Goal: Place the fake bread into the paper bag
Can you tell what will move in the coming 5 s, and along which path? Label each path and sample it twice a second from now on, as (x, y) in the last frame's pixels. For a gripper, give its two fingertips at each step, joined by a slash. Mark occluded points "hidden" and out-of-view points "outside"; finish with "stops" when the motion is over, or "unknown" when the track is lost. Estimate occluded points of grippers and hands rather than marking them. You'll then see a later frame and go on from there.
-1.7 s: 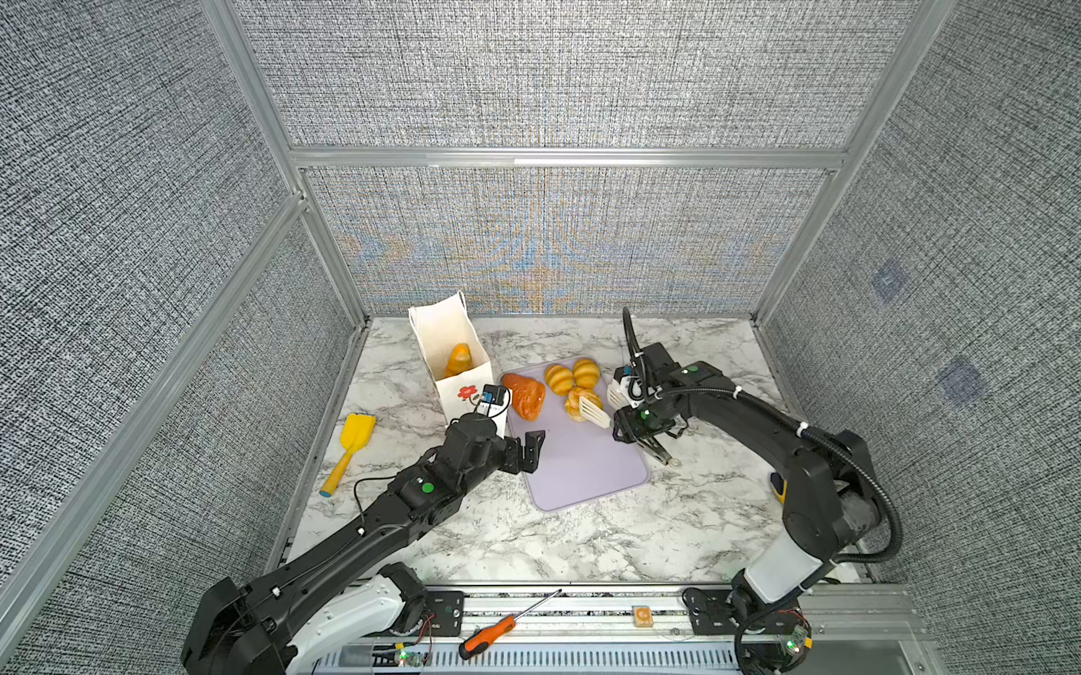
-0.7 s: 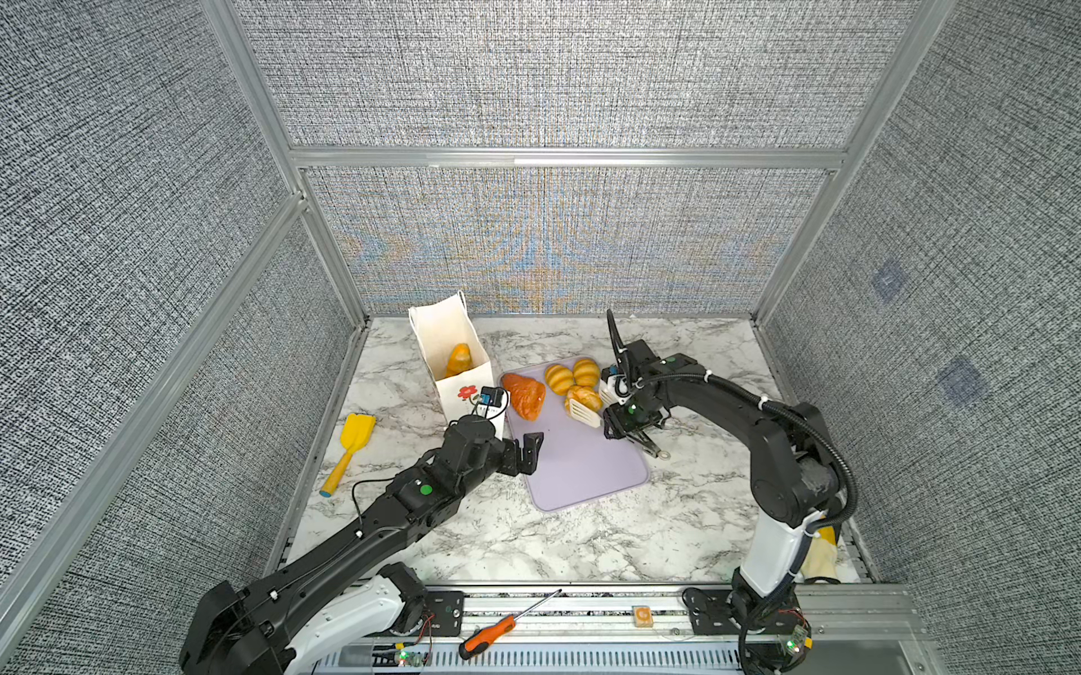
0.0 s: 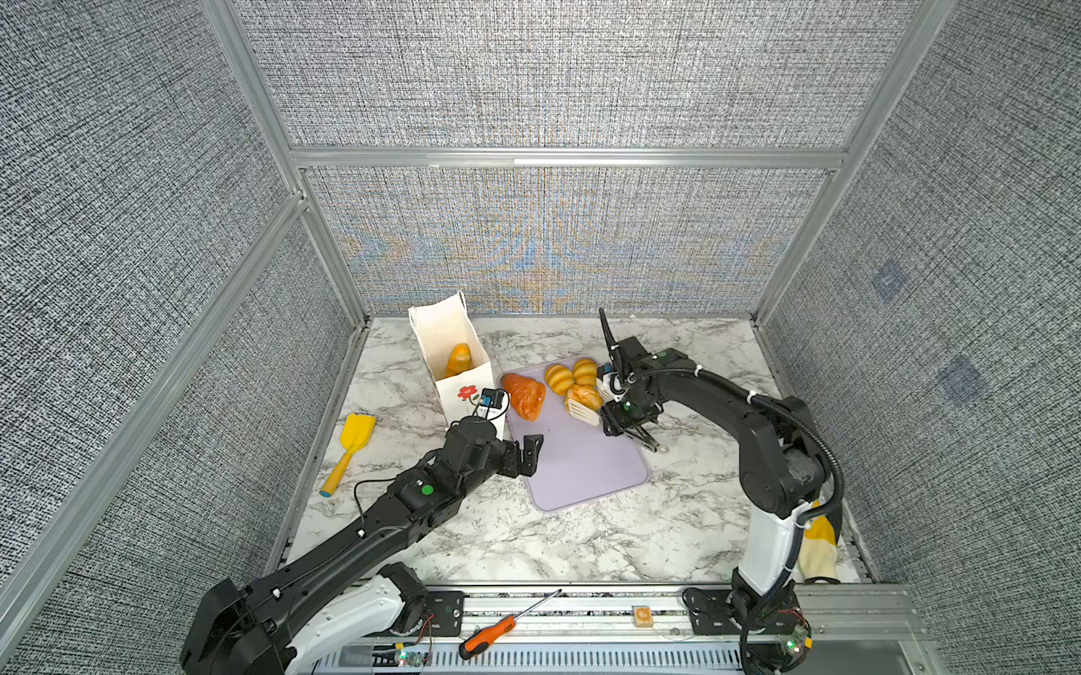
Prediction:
knotted golden bread roll: (583, 400) (583, 406) (584, 413) (584, 417) (582, 417) (578, 417) (579, 411) (571, 396) (546, 374) (507, 354) (472, 338)
robot's left gripper: (499, 429)/(541, 438) (500, 429)/(542, 438) (500, 429)/(542, 438) (501, 429)/(542, 438) (500, 429)/(542, 438) (499, 430)/(541, 439) (496, 428)/(539, 437) (479, 412)/(523, 419) (454, 396)/(502, 403) (420, 387)/(470, 390) (410, 383)/(460, 385)
robot's right gripper: (606, 433)/(627, 423) (603, 435)/(622, 424) (612, 443)/(626, 433) (613, 448)/(632, 434) (611, 451)/(630, 436) (610, 453)/(627, 438) (617, 445)/(628, 435) (610, 433)/(621, 425) (592, 420)/(602, 412) (553, 405)/(563, 396) (517, 389)/(527, 380)

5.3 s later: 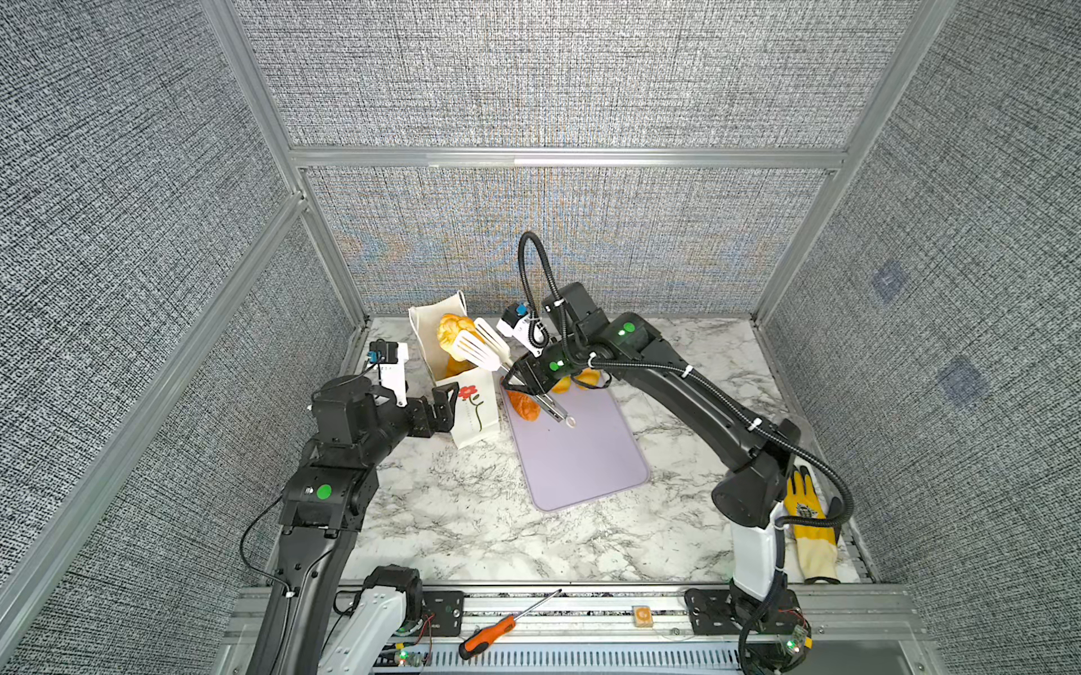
knotted golden bread roll: (458, 334) (458, 341) (465, 343) (461, 360) stops
robot's left gripper: (408, 384)/(457, 386) (407, 386)/(456, 388) (408, 388)/(456, 391) (407, 389)/(455, 392) (418, 389)/(464, 395) (444, 392)/(486, 401) (477, 398)/(517, 410) (508, 404)/(546, 418) (524, 408)/(562, 421) (517, 413)/(556, 424) (509, 419)/(549, 429)
robot's right gripper: (504, 384)/(514, 376) (499, 385)/(512, 375) (499, 386)/(518, 371) (500, 385)/(521, 366) (521, 378)/(542, 359) (567, 383)/(590, 366) (608, 396)/(632, 383) (627, 411)/(651, 400) (639, 421)/(662, 411) (628, 414)/(650, 406) (612, 403)/(633, 395)

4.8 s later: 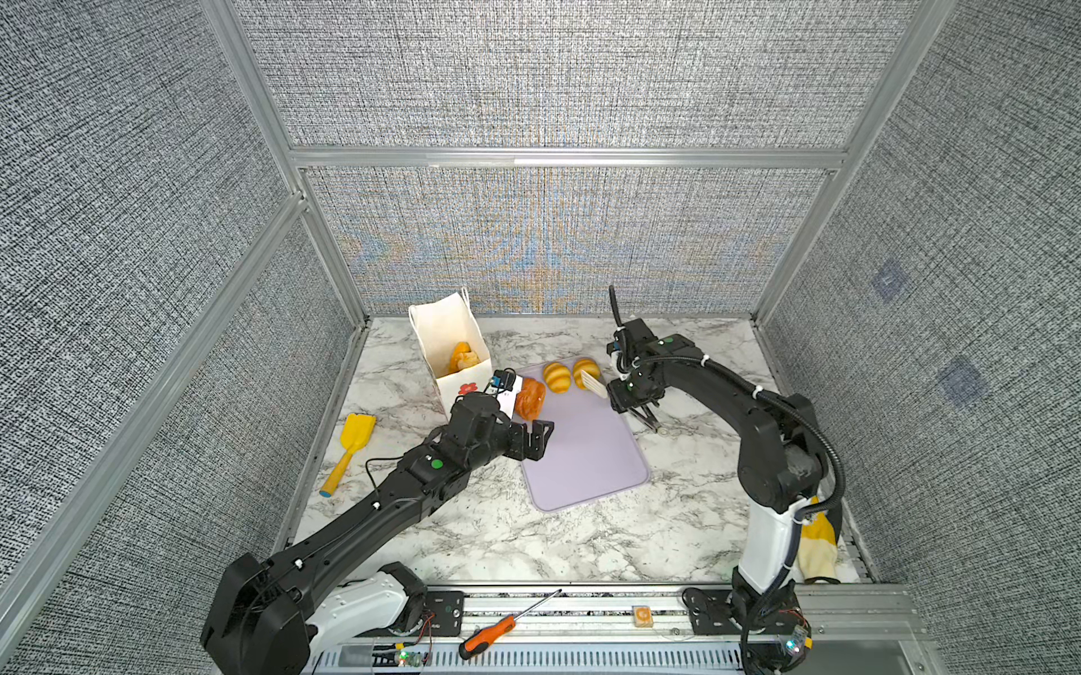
striped yellow bread roll: (586, 373) (586, 373) (586, 373) (588, 388) (587, 402) (586, 402) (586, 400) (588, 389) (574, 368) (544, 347) (489, 328)
robot's left gripper: (512, 415)/(552, 426) (507, 421)/(548, 431) (505, 422)/(545, 432) (504, 423)/(545, 432) (505, 423)/(545, 433) (504, 426)/(545, 435) (503, 425)/(543, 434) (497, 419)/(539, 428) (485, 402)/(528, 412) (460, 391)/(505, 401) (430, 383)/(479, 390)
robot's right gripper: (615, 407)/(637, 398) (604, 402)/(625, 394) (604, 403)/(624, 395) (614, 419)/(631, 410) (615, 431)/(634, 419) (606, 430)/(626, 418) (610, 432)/(624, 424) (616, 421)/(627, 415) (607, 410)/(617, 404) (582, 397)/(592, 391) (530, 381)/(540, 372)

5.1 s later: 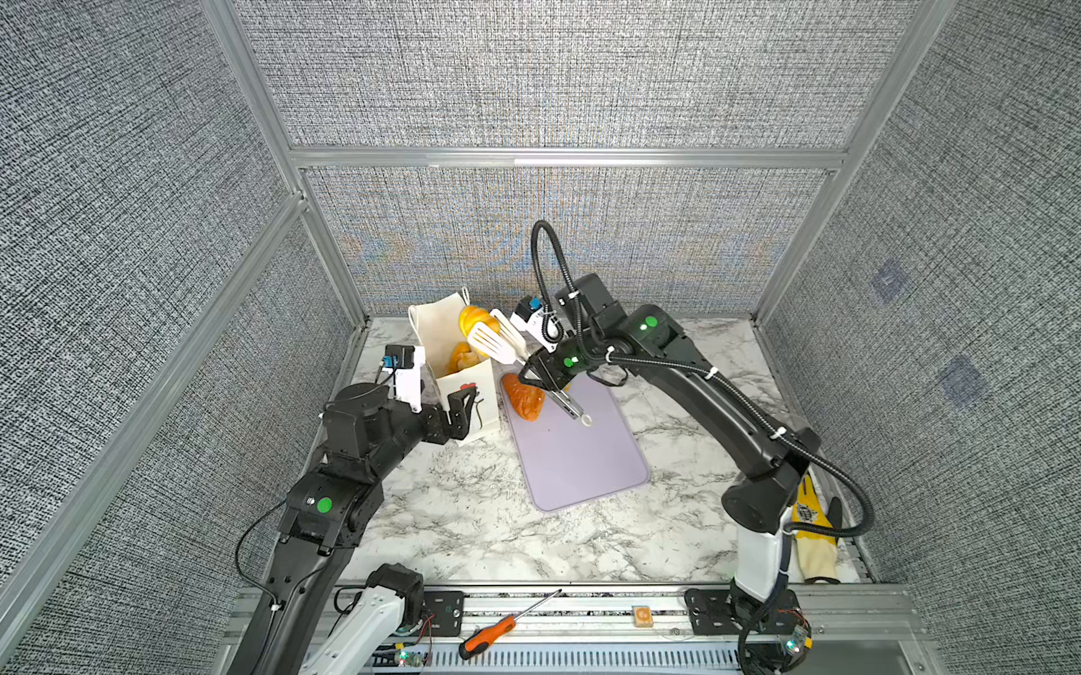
striped yellow bread roll: (478, 324) (463, 326) (463, 334) (460, 348) (456, 361) stops
robot's left gripper: (425, 383)/(474, 390) (422, 391)/(470, 395) (423, 392)/(470, 397) (424, 392)/(471, 397) (434, 392)/(479, 399) (448, 390)/(491, 398) (467, 400)/(508, 409) (476, 410)/(516, 420) stops
robot's right gripper: (520, 378)/(530, 370) (502, 377)/(512, 370) (498, 378)/(513, 367) (498, 376)/(519, 362) (518, 375)/(538, 358) (554, 381)/(576, 366) (583, 397)/(605, 386) (584, 403)/(606, 393) (579, 399)/(600, 390) (577, 401)/(595, 394) (592, 417)/(609, 408)

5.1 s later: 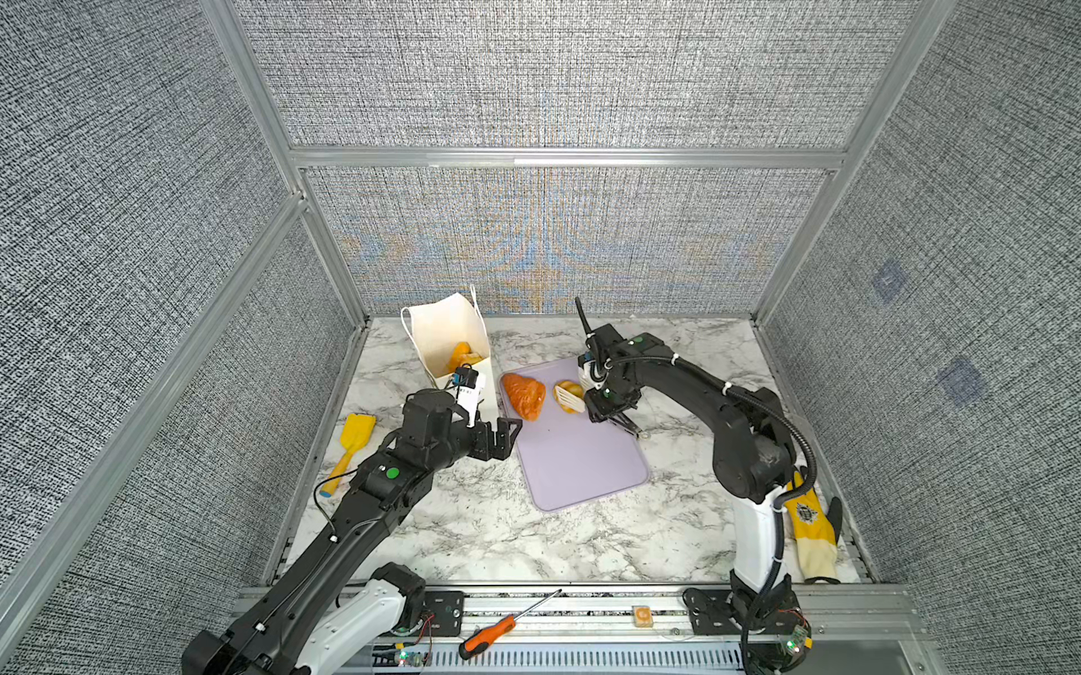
striped yellow bread roll: (569, 397) (569, 395) (568, 393) (567, 380) (552, 358) (523, 338) (478, 328) (459, 329) (457, 344) (456, 370) (456, 370)
robot's left gripper: (481, 414)/(521, 424) (481, 414)/(522, 423) (481, 413)/(521, 423) (474, 408)/(515, 418) (452, 391)/(498, 398) (433, 381)/(480, 387) (422, 382)/(470, 387) (421, 390)/(469, 395) (424, 392)/(471, 397) (420, 395)/(468, 400) (413, 395)/(462, 399)
robot's right gripper: (593, 419)/(611, 410) (591, 423)/(611, 413) (592, 422)/(605, 416) (596, 412)/(607, 406) (592, 397)/(603, 391) (571, 386)/(582, 379) (521, 380)/(532, 371) (501, 376)/(512, 367) (498, 377)/(515, 364) stops

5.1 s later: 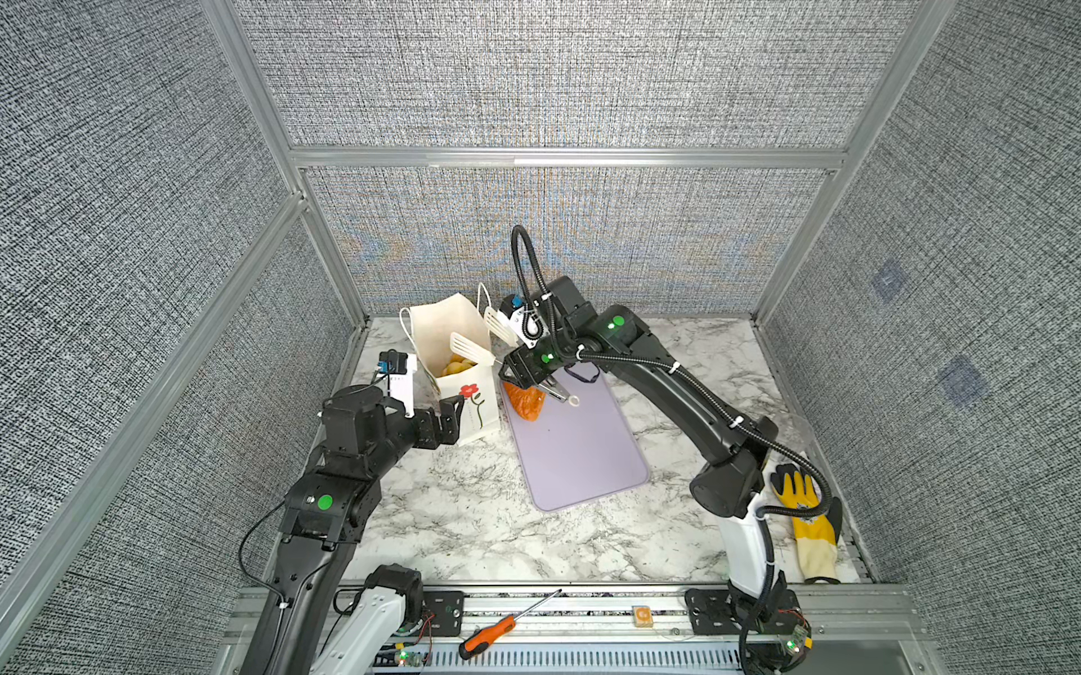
orange-brown triangular pastry: (524, 397) (524, 397) (524, 397) (524, 397) (524, 397) (524, 397) (524, 397) (522, 397) (528, 388) (533, 366) (534, 343)
robot's left gripper: (412, 395)/(462, 398) (421, 396)/(469, 402) (429, 405)/(474, 411) (436, 416)/(479, 421) (439, 418)/(481, 423) (440, 417)/(482, 422) (440, 416)/(482, 421) (439, 417)/(482, 422) (438, 415)/(482, 420) (437, 410)/(481, 416) (435, 390)/(480, 396)
robot's right gripper: (502, 375)/(523, 359) (531, 383)/(553, 365) (558, 415)/(579, 400) (550, 429)/(570, 417) (554, 434)/(569, 423) (576, 436)/(591, 424) (555, 433)/(572, 420) (557, 433)/(572, 422) (575, 433)/(582, 427) (575, 415)/(583, 410) (577, 395)/(585, 391)

